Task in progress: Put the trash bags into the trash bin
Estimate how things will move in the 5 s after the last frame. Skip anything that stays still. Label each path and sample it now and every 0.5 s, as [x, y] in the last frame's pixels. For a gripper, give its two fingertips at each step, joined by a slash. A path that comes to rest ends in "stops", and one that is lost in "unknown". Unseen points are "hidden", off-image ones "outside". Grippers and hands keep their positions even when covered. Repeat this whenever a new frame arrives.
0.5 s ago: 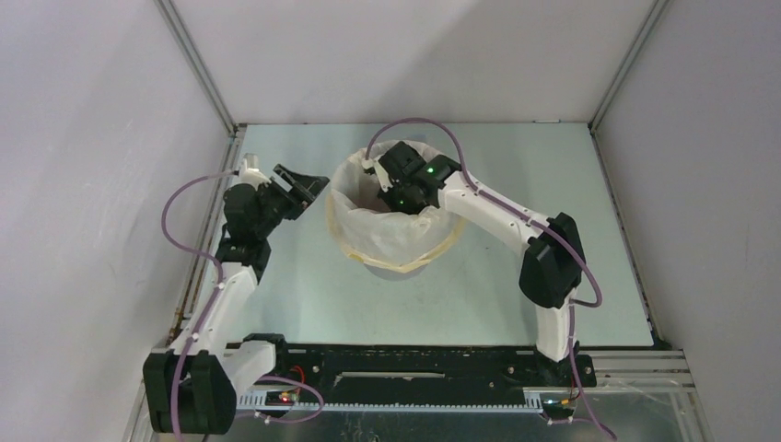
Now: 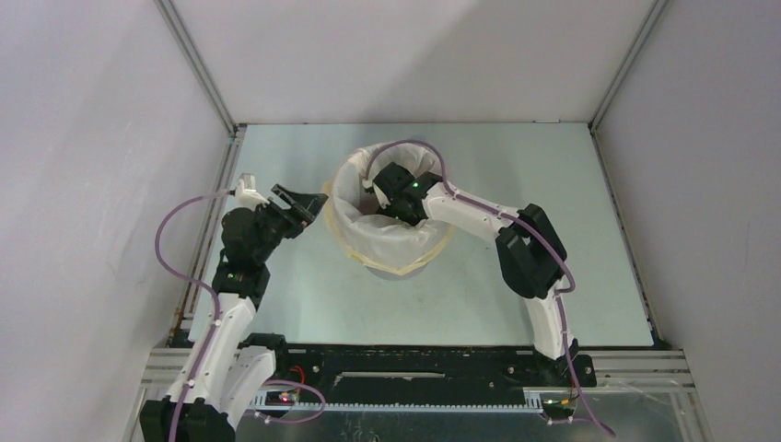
grey trash bin: [394, 210] [394, 210] [394, 210] [394, 210] [394, 210] [393, 203] [396, 185] stops
translucent yellow-edged trash bag: [390, 208] [390, 208] [390, 208] [390, 207] [389, 207] [389, 201] [392, 179] stops
robot's left gripper: [310, 208]/[324, 195] [322, 228]/[335, 217] [326, 228]/[339, 218] [317, 223]/[332, 216] [317, 221]/[338, 223] [343, 231]/[367, 234] [352, 209]/[377, 212] [297, 223]/[327, 217] [273, 217]/[307, 209] [245, 220]/[279, 209] [245, 225]/[277, 215]
robot's right gripper: [402, 239]/[402, 239] [398, 233]/[398, 233] [396, 217]/[396, 217] [402, 184]/[414, 175] [417, 237]/[447, 209] [409, 237]/[439, 216] [433, 203]/[465, 192] [485, 204]/[524, 202] [538, 204]/[575, 212] [526, 222]/[560, 228] [522, 213]/[557, 218]

